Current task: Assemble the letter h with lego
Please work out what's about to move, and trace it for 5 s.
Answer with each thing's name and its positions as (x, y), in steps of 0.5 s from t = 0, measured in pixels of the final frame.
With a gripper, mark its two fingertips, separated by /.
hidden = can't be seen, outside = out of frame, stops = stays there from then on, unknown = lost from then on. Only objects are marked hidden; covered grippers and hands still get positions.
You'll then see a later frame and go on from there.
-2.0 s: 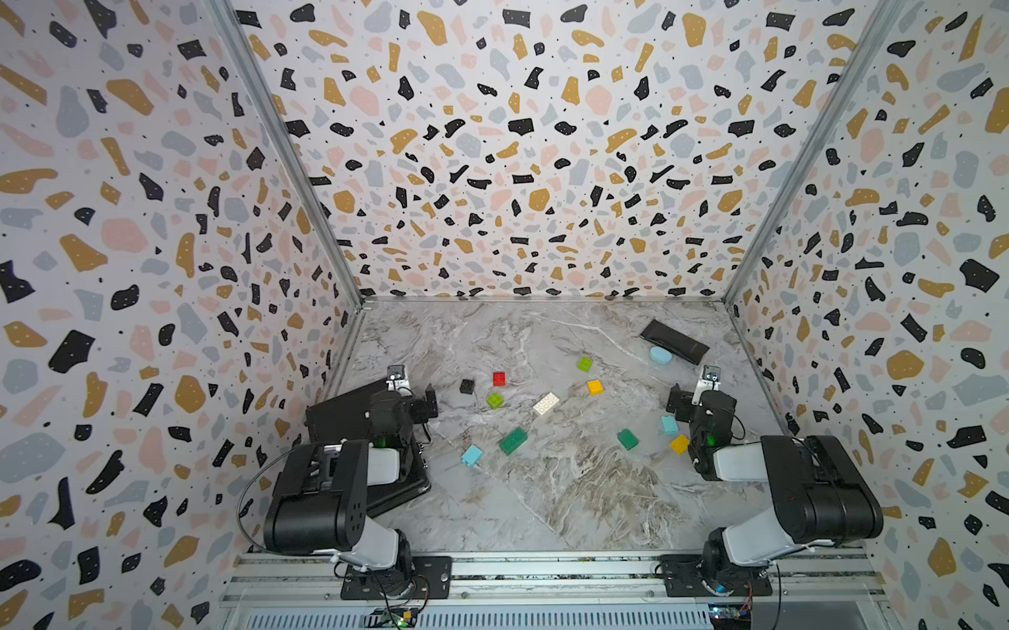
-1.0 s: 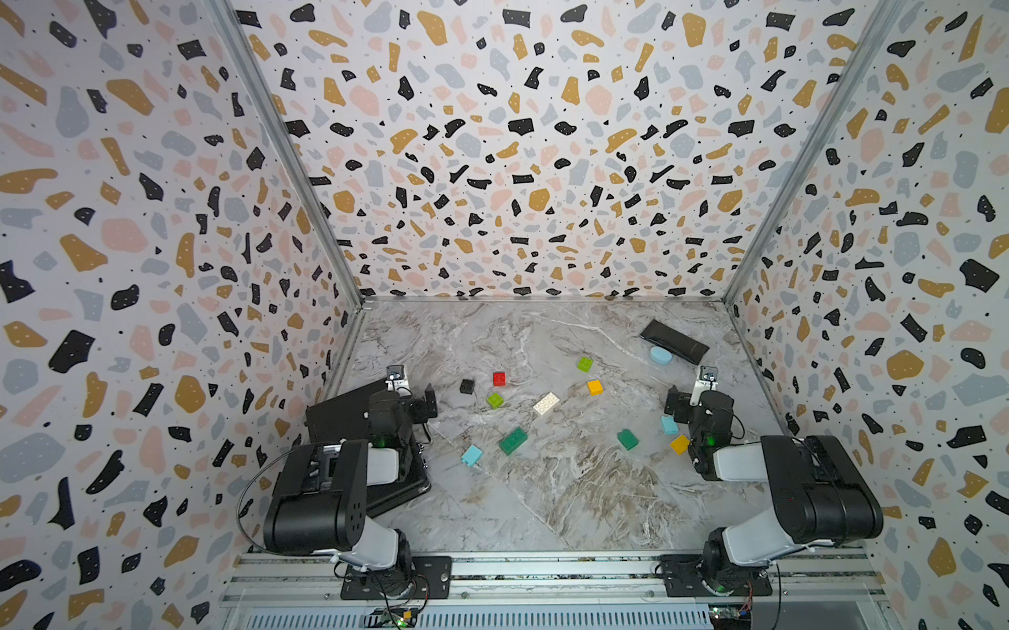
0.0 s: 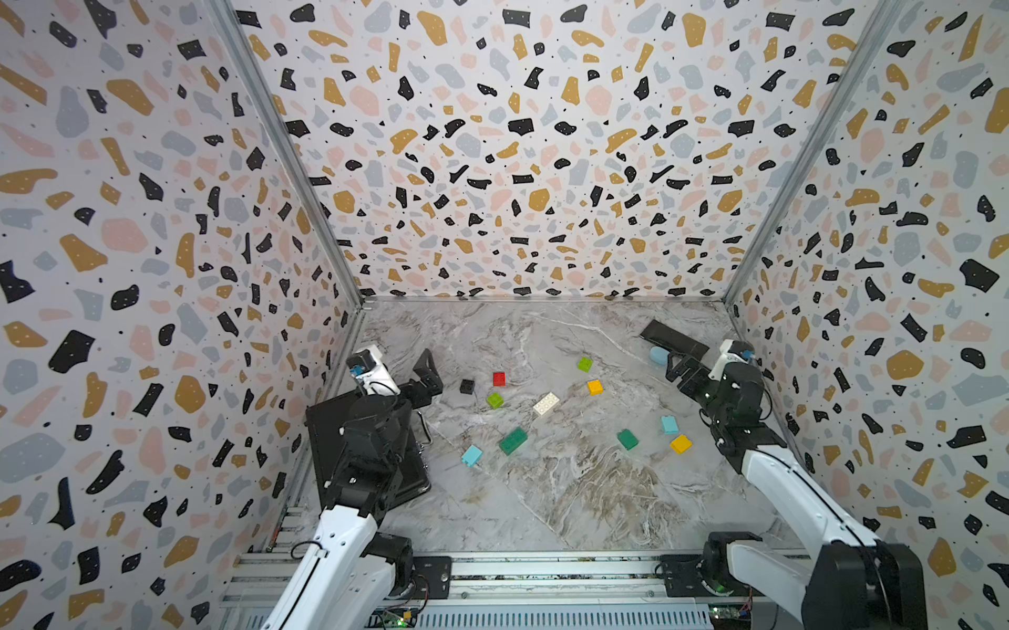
robot's left gripper: (388, 365)/(429, 352) (452, 397)/(491, 389) (398, 432)/(441, 415) (395, 431)/(438, 413) (400, 432)/(443, 413) (406, 432)/(449, 414) (416, 434)/(457, 417) (421, 433)/(462, 417) stops
robot's right gripper: (669, 354)/(698, 373) (557, 387)/(579, 386) (501, 397)/(522, 389) (484, 404)/(507, 393) (490, 400)/(503, 393) (512, 400)/(522, 395) (580, 370)/(592, 368) (585, 378)/(596, 376) (588, 379)/(599, 376) (585, 382)/(597, 379) (586, 392)/(597, 390)

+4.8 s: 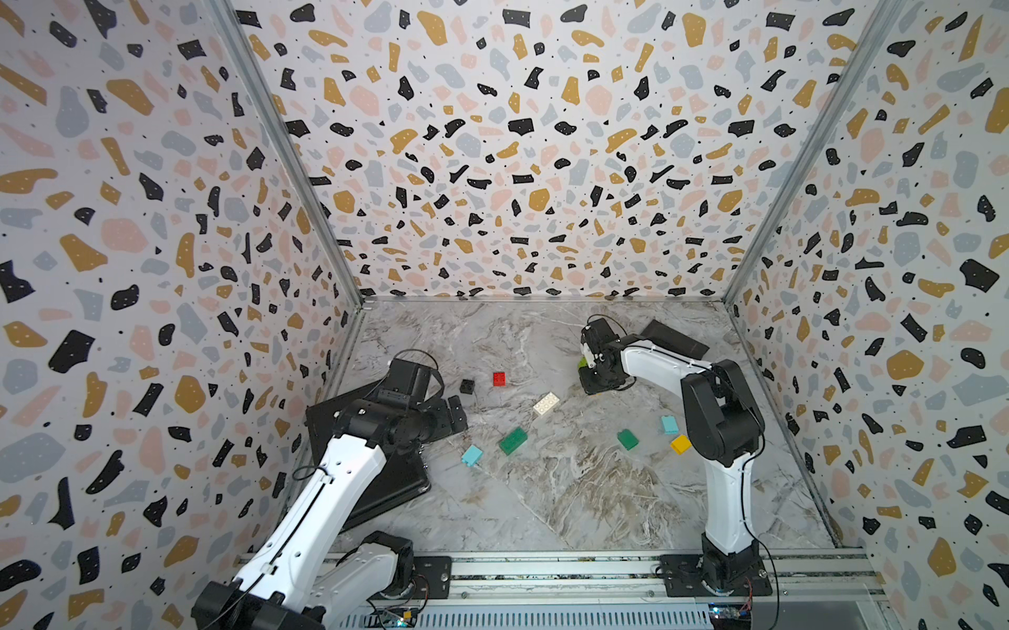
robot's left gripper: (424, 434)/(465, 418) (425, 434)/(465, 418) (426, 435)/(466, 419) (426, 435)/(466, 419) (435, 434)/(474, 420) (509, 424)/(532, 422) (558, 396)/(572, 394) (566, 407)/(577, 405) (565, 412)/(574, 411) stops
robot's right gripper: (585, 389)/(597, 386) (585, 394)/(596, 393) (565, 417)/(577, 417) (554, 420)/(580, 421) (561, 413)/(591, 413) (626, 422)/(641, 426) (625, 416)/(631, 417) (621, 414)/(627, 415) stops

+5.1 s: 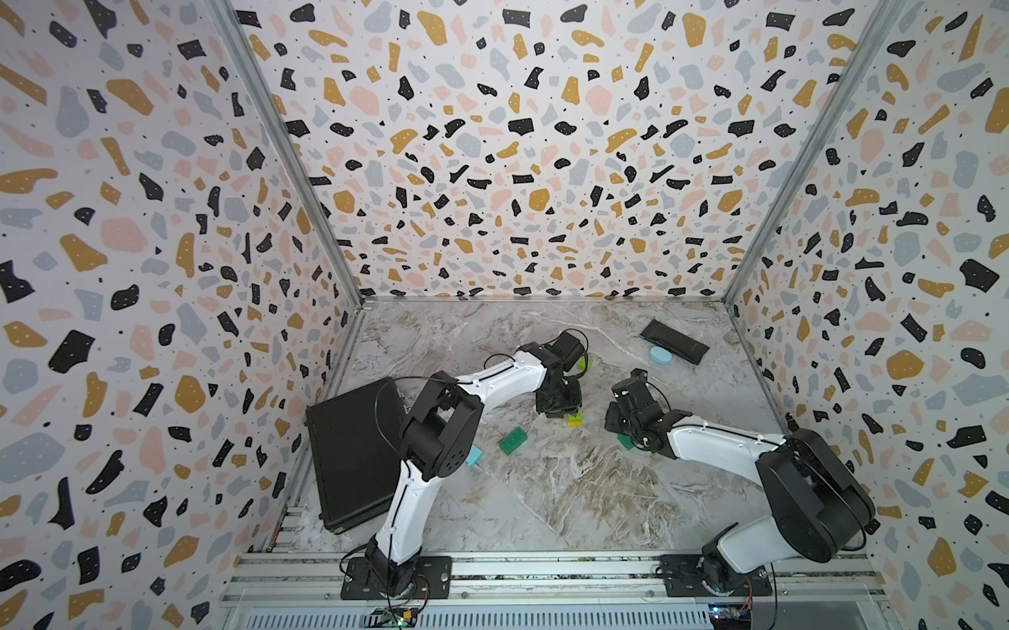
lime green square brick: (575, 414) (561, 425) (552, 430) (550, 430) (550, 430) (550, 430) hidden hidden hidden hidden hidden
yellow square brick: (574, 421) (560, 432) (552, 437) (550, 438) (550, 438) (550, 438) hidden hidden hidden hidden hidden
small dark green brick: (627, 439) (627, 439) (627, 439) (627, 439) hidden hidden (598, 438) (592, 441) (585, 445) stops
robot's left gripper: (565, 417)/(576, 415) (555, 423)/(563, 422) (537, 434)/(551, 433) (515, 419)/(553, 417) (472, 455)/(513, 450) (497, 448)/(535, 445) (523, 447)/(555, 445) (557, 446)/(578, 441) (569, 437)/(584, 429) (571, 437)/(581, 430) (566, 439)/(570, 437)
robot's right gripper: (614, 414)/(620, 415) (604, 415)/(612, 417) (600, 415)/(613, 417) (598, 412)/(622, 415) (610, 429)/(638, 428) (615, 442)/(637, 439) (605, 441)/(616, 440) (575, 440)/(581, 435) (572, 443)/(577, 437) stops

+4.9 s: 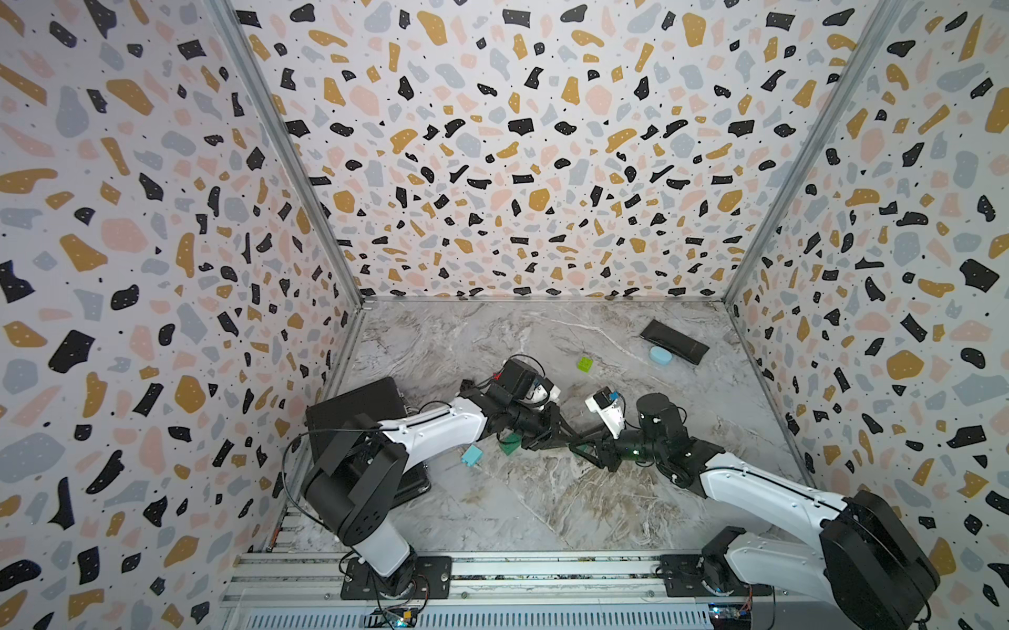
robot's left gripper: (573, 442)/(576, 440) (567, 420)/(572, 419) (570, 433)/(575, 432) (571, 430)/(576, 430) (564, 436)/(576, 435) (573, 437)/(578, 436) (574, 438)/(579, 438) (566, 444)/(582, 443) (556, 414)/(598, 411) (522, 403)/(557, 389) (533, 408)/(566, 392)
robot's right gripper: (570, 447)/(577, 439) (607, 422)/(639, 419) (641, 422)/(674, 430) (640, 419)/(672, 428) (639, 420)/(671, 428) (639, 419)/(671, 428) (639, 418)/(671, 427) (639, 418)/(671, 427) (637, 419)/(669, 427) (632, 423)/(664, 431) (630, 424)/(661, 431)

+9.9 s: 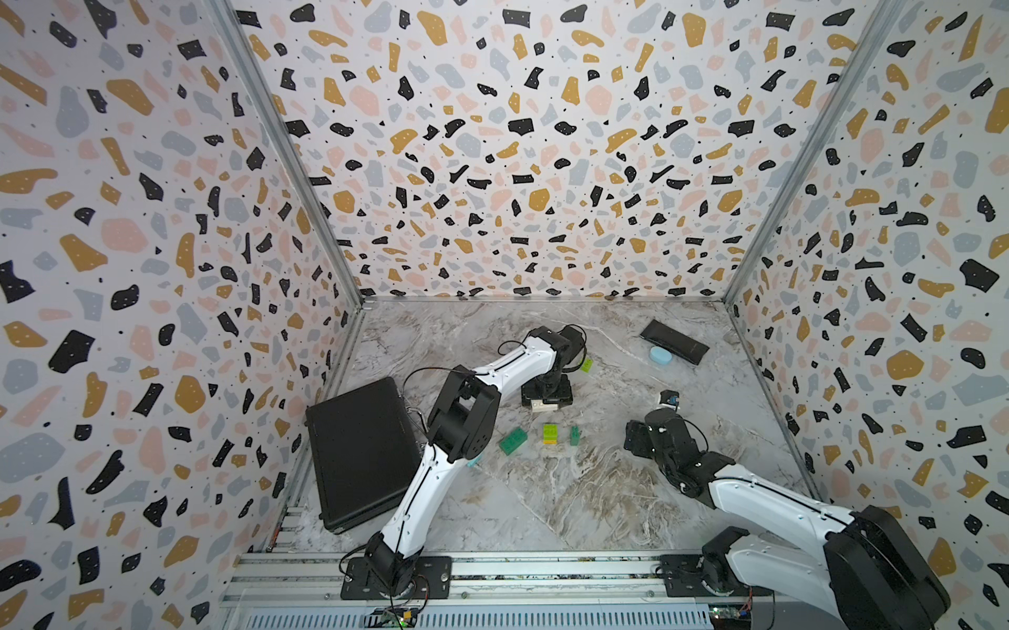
yellow square brick: (550, 438) (550, 438) (550, 438) (550, 438) (550, 438) (550, 438) (546, 436) (540, 433) (533, 430) (535, 427) (538, 422)
long white brick: (544, 405) (544, 405) (546, 406) (552, 409) (557, 427) (557, 428) (551, 427) (542, 425) (533, 422) (533, 418) (533, 411)
robot's left gripper: (532, 407)/(560, 407) (533, 407)/(557, 406) (534, 406)/(556, 406) (541, 409)/(566, 408) (546, 426)/(571, 427) (547, 427)/(572, 428) (547, 429)/(572, 431) (540, 428)/(565, 431) (522, 420)/(546, 422) (526, 417)/(551, 417) (523, 412)/(548, 409)
robot's right gripper: (628, 426)/(659, 432) (628, 426)/(659, 432) (627, 427)/(657, 434) (624, 427)/(653, 432) (623, 427)/(652, 433) (622, 426)/(650, 431) (622, 426)/(650, 431) (622, 426)/(650, 431) (622, 427)/(649, 432) (598, 423)/(608, 423) (564, 433)/(566, 432)

